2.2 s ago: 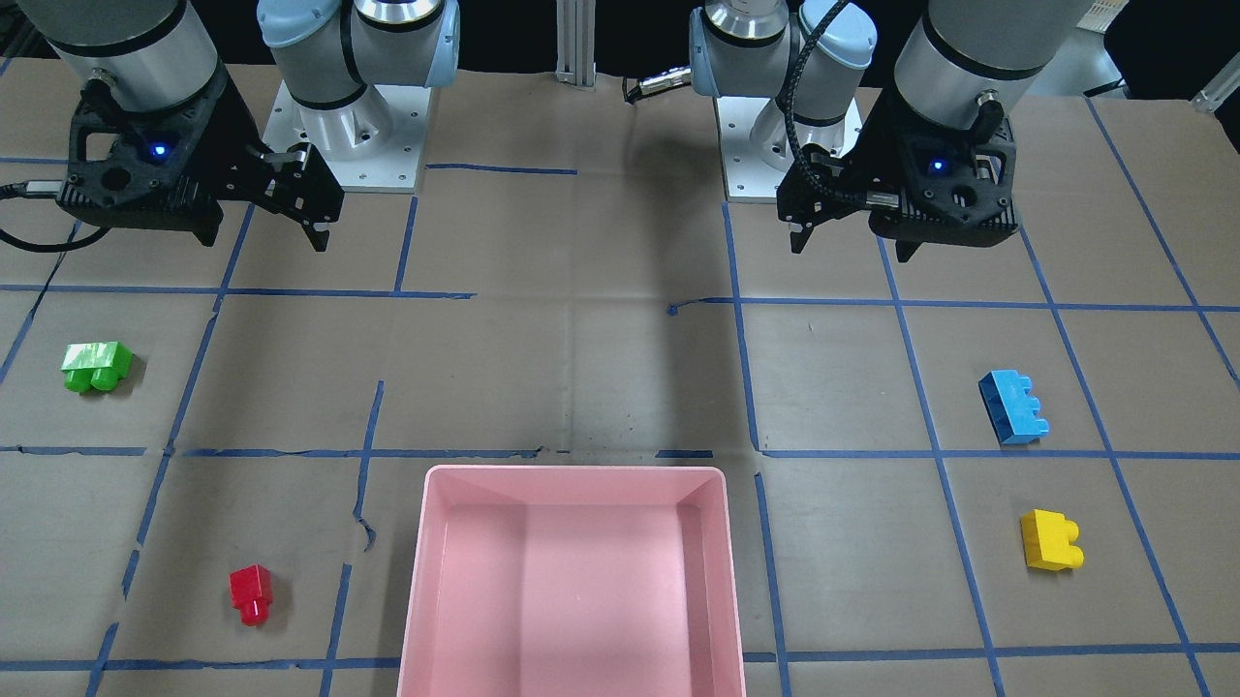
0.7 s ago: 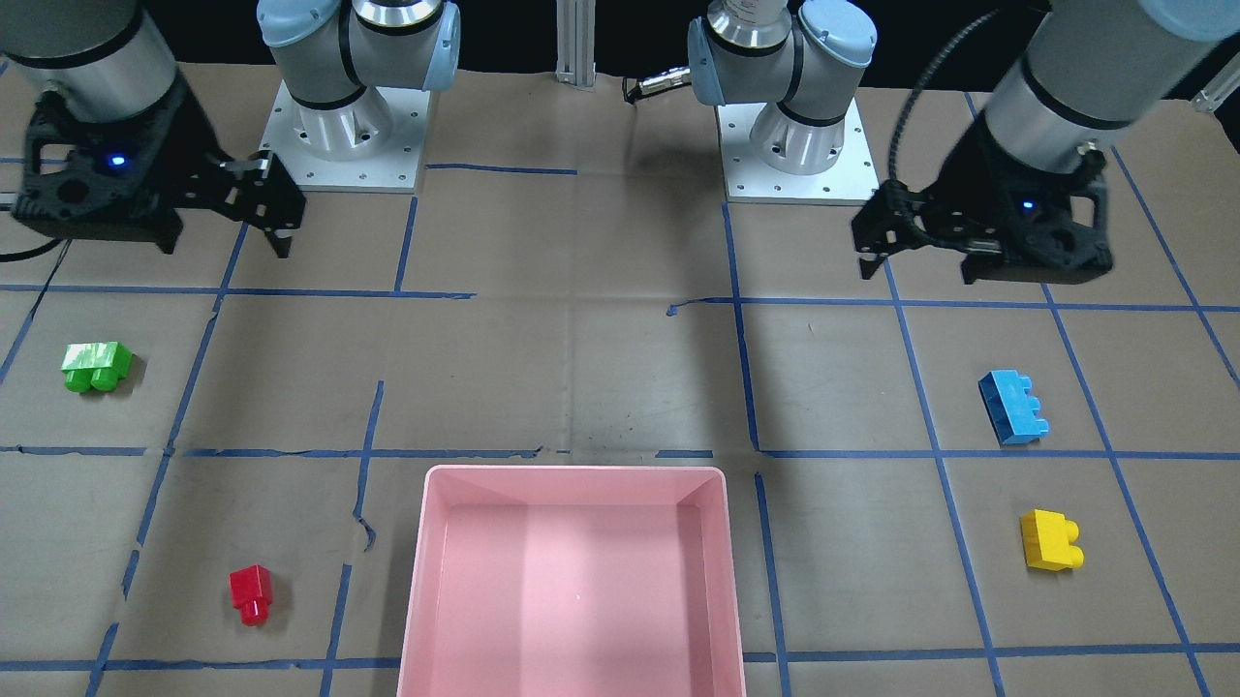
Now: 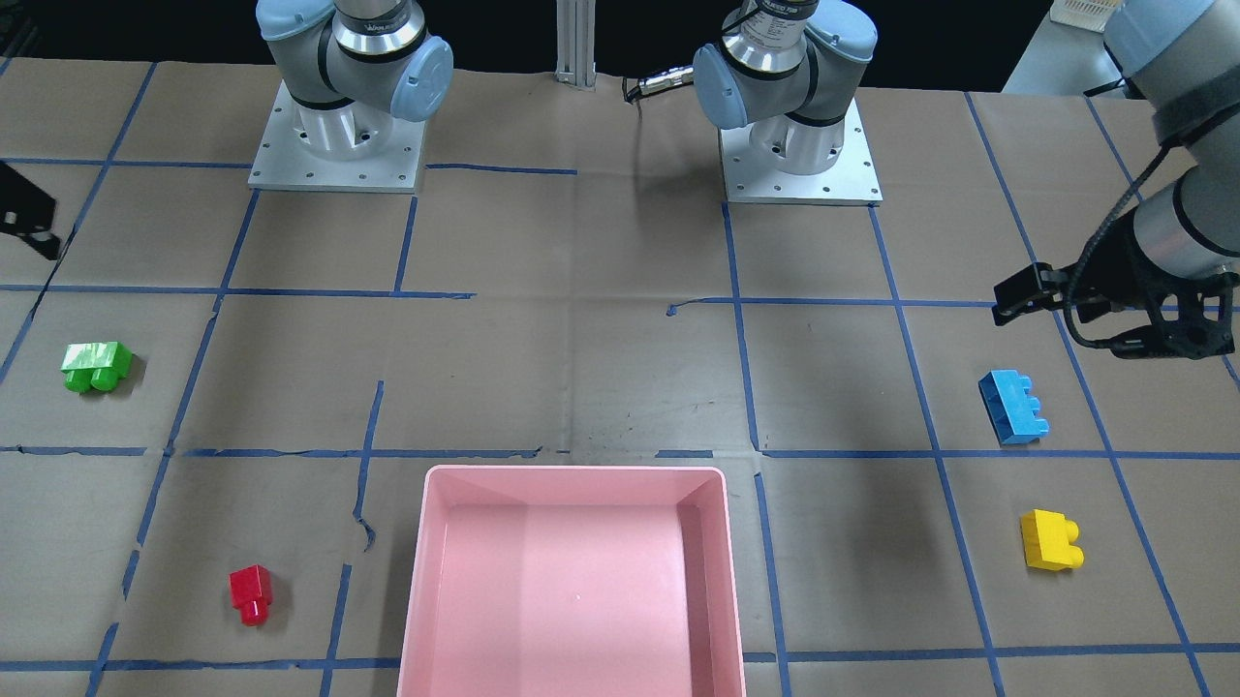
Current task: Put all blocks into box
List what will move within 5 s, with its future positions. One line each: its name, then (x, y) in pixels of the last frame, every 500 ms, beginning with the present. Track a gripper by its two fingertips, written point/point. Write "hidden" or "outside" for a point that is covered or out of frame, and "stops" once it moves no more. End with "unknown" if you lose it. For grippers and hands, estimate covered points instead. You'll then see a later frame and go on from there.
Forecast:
blue block: (1013, 407) (1013, 407) (1013, 407) (1013, 407) (1013, 407) (975, 430) (881, 468) (746, 516) (633, 561) stops
green block: (97, 366) (97, 366) (97, 366) (97, 366) (97, 366) (97, 366) hidden hidden hidden hidden (212, 465)
robot's left gripper: (1074, 319)/(996, 321) (1081, 370)/(1014, 370) (1054, 402)/(991, 401) (1043, 415)/(984, 413) (1037, 418)/(995, 413) (1015, 427)/(968, 414) (913, 467)/(861, 439) (731, 505)/(688, 467) (662, 571)/(625, 532) (741, 586)/(675, 530) (966, 570)/(879, 533)
robot's right gripper: (54, 256)/outside outside (52, 345)/outside (96, 368)/(22, 371) (119, 372)/(50, 375) (120, 371)/(62, 373) (109, 374)/(59, 376) (19, 394)/outside outside (78, 418)/outside (271, 461)/(193, 463)

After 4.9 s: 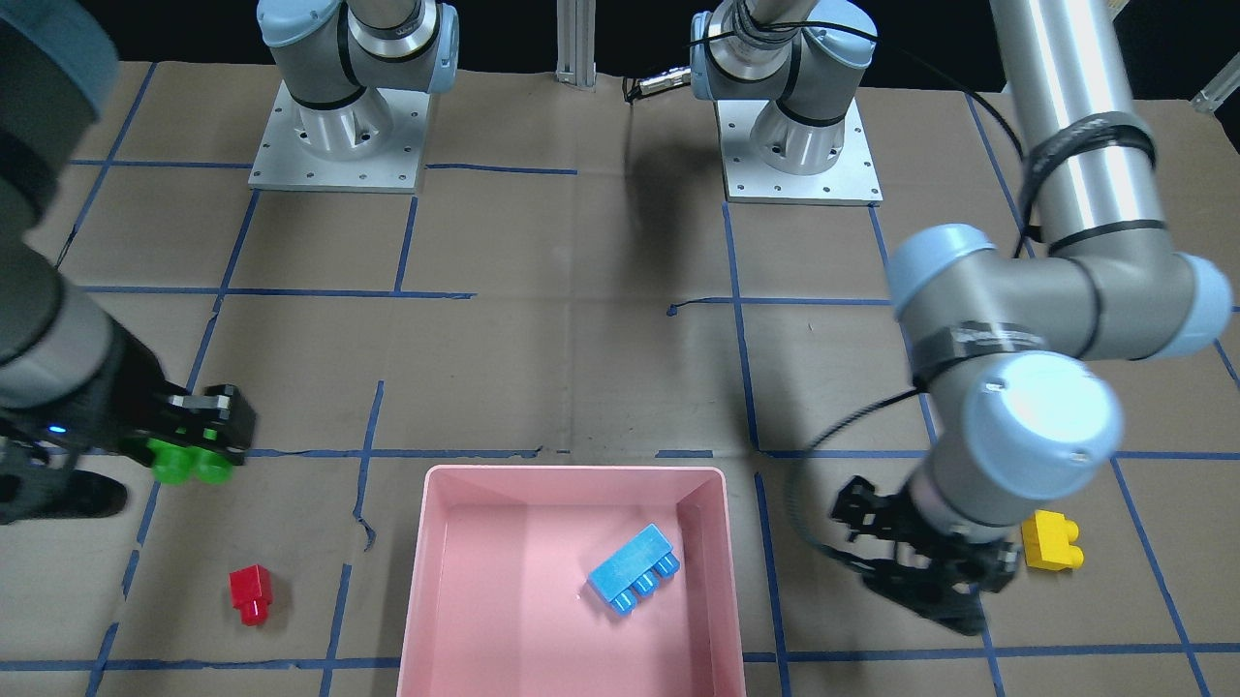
green block: (190, 459) (351, 505) (513, 552) (525, 572) stops
yellow block: (1050, 540) (1050, 540) (1050, 540) (1050, 540) (1050, 542) (1023, 545) (912, 548) (798, 550) (670, 548) (607, 537) (608, 514)
robot's left gripper: (937, 575)/(851, 534) (1078, 529)/(996, 510) (1110, 524)/(1035, 509) (1093, 536)/(1021, 521) (1074, 537)/(1026, 526) (1043, 537)/(1036, 535) (969, 535)/(961, 532) (802, 541)/(794, 538) (652, 550)/(643, 545) (677, 555)/(613, 526) (708, 516)/(626, 495)
robot's right gripper: (240, 453)/(161, 455) (465, 510)/(396, 515) (535, 559)/(469, 564) (549, 549)/(462, 552) (463, 492)/(365, 490) (295, 517)/(189, 527) (245, 579)/(145, 602) (272, 600)/(184, 622) (293, 595)/(212, 615) (271, 602)/(233, 611) (261, 606)/(230, 613)

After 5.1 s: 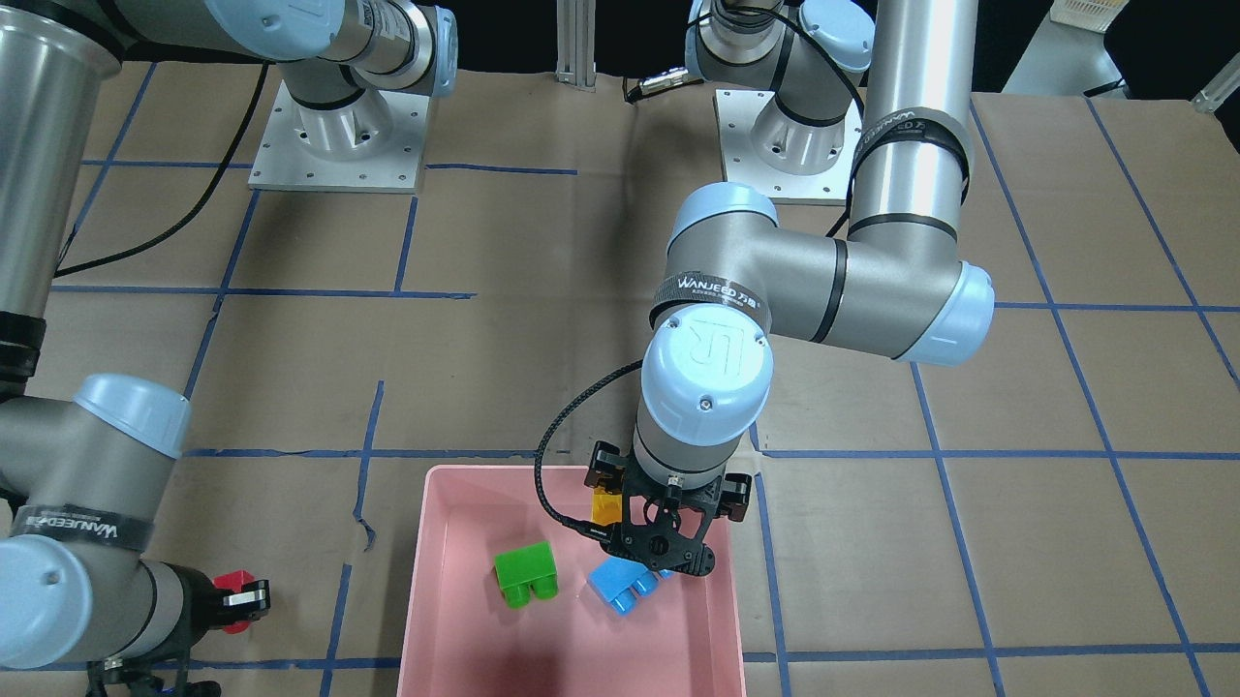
red block: (234, 600) (190, 576) (185, 558) (272, 551) (337, 546) hidden hidden hidden (581, 672) stops
robot's left gripper: (702, 514)/(621, 495) (695, 513)/(613, 496) (696, 513)/(614, 496) (713, 511)/(630, 495) (782, 439)/(692, 428) (820, 362)/(722, 351) (861, 322)/(763, 314) (868, 313)/(771, 307) (869, 306)/(772, 300) stops
robot's right gripper: (254, 609)/(222, 617) (200, 603)/(161, 610) (185, 571)/(143, 574) (222, 565)/(181, 566) (408, 568)/(371, 565) (542, 583)/(505, 580) (560, 584)/(473, 576) (510, 573)/(416, 564) (377, 474)/(273, 471) (335, 309)/(234, 305) (340, 256)/(242, 249)

